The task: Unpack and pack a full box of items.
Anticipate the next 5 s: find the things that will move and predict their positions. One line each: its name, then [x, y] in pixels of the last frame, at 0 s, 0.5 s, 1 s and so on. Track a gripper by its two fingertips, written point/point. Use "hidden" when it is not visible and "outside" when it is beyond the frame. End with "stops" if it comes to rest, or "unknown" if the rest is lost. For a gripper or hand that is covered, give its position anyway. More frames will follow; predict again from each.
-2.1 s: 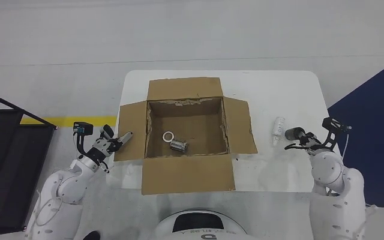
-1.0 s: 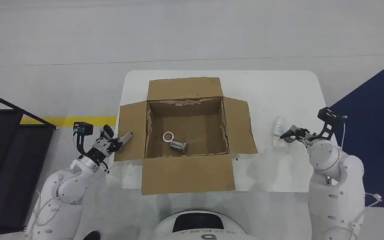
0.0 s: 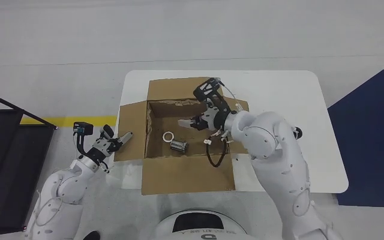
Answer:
silver metal gear: [179, 146] [179, 146] [179, 146] [177, 146] [192, 136] [211, 124] [233, 122] [260, 136] [287, 149] [283, 153] [281, 152]
robot's right gripper: [177, 124]/[204, 102] [169, 145]/[185, 128] [168, 157]/[184, 131] [170, 152]/[180, 135] [171, 130]/[175, 126] [187, 114]/[192, 109] [219, 115]/[225, 111] [249, 114]/[254, 113] [286, 146]/[291, 146] [281, 151]/[286, 152] [282, 148]/[287, 149]

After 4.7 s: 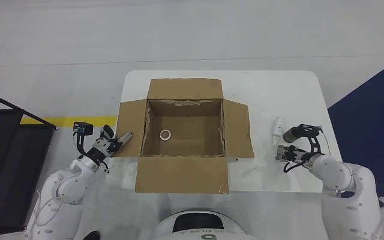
robot's right gripper: [282, 149]/[287, 150] [282, 147]/[287, 148] [280, 147]/[290, 148] [280, 146]/[293, 148] [277, 134]/[292, 132] [214, 139]/[229, 127] [177, 143]/[197, 129] [189, 148]/[202, 138] [192, 153]/[204, 145] [197, 156]/[206, 149] [196, 137]/[196, 137]

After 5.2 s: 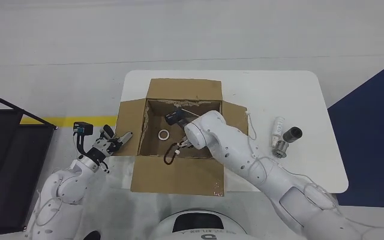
robot's right gripper: [186, 141]/[188, 141] [158, 160]/[176, 145] [169, 154]/[173, 150] [174, 132]/[175, 132] [164, 133]/[178, 125] [164, 134]/[178, 125] [157, 138]/[184, 124] [156, 140]/[182, 126] [165, 135]/[170, 132] [169, 133]/[169, 133] [178, 124]/[179, 124]

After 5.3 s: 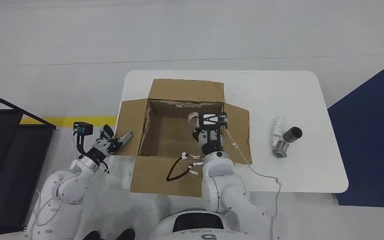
white tape roll: [194, 118] [205, 120] [312, 158] [309, 163] [299, 160] [296, 161] stops
robot's right gripper: [200, 116]/[201, 116] [210, 117]/[211, 117] [316, 161]/[317, 161] [314, 167]/[315, 167] [305, 163]/[305, 163] [301, 160]/[306, 166] [306, 155]/[319, 170] [306, 155]/[319, 170] [298, 155]/[321, 180] [298, 158]/[312, 171] [300, 161]/[306, 167]

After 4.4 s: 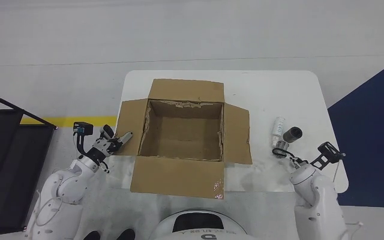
white tape roll: [296, 161] [296, 161] [292, 158] [280, 151] [265, 142] [203, 135] hidden hidden [197, 143] stops
robot's right gripper: [299, 158]/[312, 171] [298, 159]/[309, 170] [308, 163]/[308, 163] [277, 146]/[277, 146] [273, 146]/[273, 146] [204, 127]/[204, 127] [189, 131]/[190, 131] [192, 122]/[211, 124] [236, 115]/[266, 134] [273, 123]/[294, 151] [296, 125]/[307, 153]

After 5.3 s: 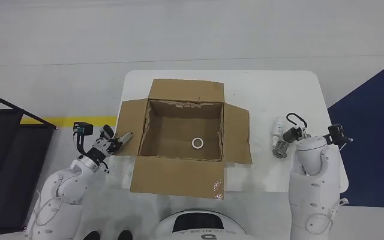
dark cylinder: [292, 135] [291, 134] [291, 133] [290, 133] [290, 133] [290, 133] [289, 126] [255, 124] [211, 131] [206, 127] [201, 124]
robot's right gripper: [301, 131]/[308, 148] [297, 128]/[304, 142] [297, 127]/[304, 141] [293, 132]/[301, 145] [293, 127]/[299, 138] [294, 130]/[297, 136] [303, 134]/[303, 134] [258, 122]/[259, 122] [210, 131]/[210, 131] [200, 117]/[200, 117] [201, 121]/[203, 121]

